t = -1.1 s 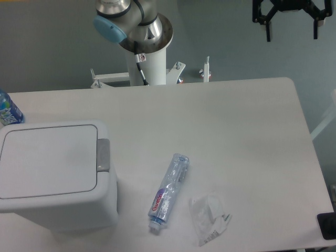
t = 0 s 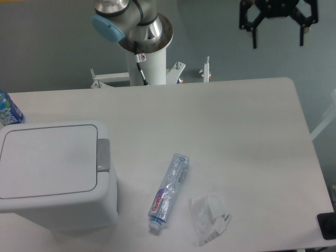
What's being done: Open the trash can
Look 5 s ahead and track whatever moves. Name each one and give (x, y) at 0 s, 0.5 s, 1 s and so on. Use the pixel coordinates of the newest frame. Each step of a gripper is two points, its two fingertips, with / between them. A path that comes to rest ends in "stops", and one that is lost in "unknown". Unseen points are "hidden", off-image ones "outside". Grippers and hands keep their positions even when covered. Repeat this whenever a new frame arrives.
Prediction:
gripper: (303, 42)/(259, 44) (266, 74)/(221, 80) (203, 110)/(162, 113) (166, 137)/(127, 138) (154, 147)/(115, 148) (147, 154)/(108, 154) (146, 159)/(108, 159) (146, 160)/(108, 161) stops

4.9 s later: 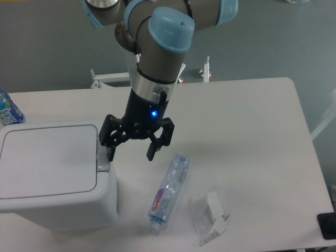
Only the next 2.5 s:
white trash can lid: (49, 161) (49, 161) (5, 159) stops
gripper: (146, 162)/(109, 163) (147, 162)/(109, 163) (146, 162)/(108, 164) (149, 161)/(108, 161) (211, 146)/(166, 151) (258, 119)/(212, 129)

